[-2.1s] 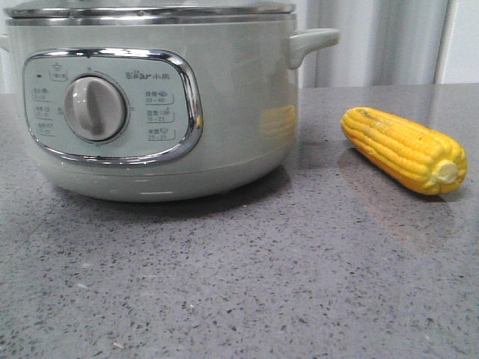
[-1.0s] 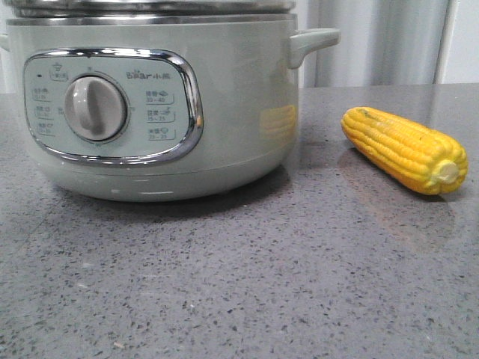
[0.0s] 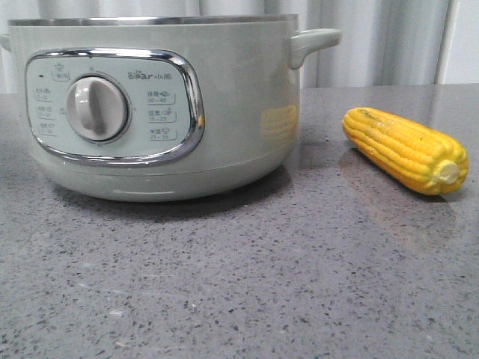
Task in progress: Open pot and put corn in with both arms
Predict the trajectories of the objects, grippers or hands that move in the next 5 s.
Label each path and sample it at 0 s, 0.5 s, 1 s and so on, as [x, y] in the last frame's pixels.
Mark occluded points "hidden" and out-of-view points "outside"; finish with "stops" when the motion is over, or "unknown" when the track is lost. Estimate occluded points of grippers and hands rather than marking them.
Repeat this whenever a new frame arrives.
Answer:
glass pot lid: hidden hidden [2, 81] [6, 117] [11, 154] [12, 162] stops
yellow corn cob: [404, 150] [404, 150] [404, 150] [404, 150] [404, 150] [404, 150] [404, 150] [404, 150] [413, 133] [424, 111] [435, 89]

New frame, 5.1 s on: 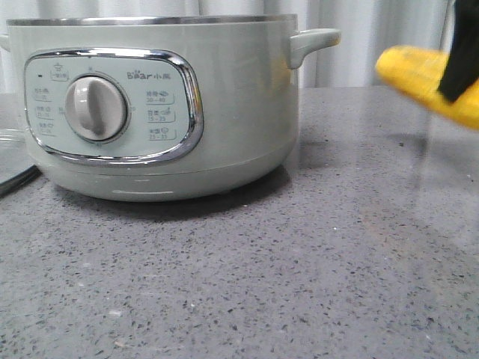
yellow corn cob: [437, 85] [353, 54] [269, 23] [219, 4] hidden hidden hidden hidden hidden hidden hidden

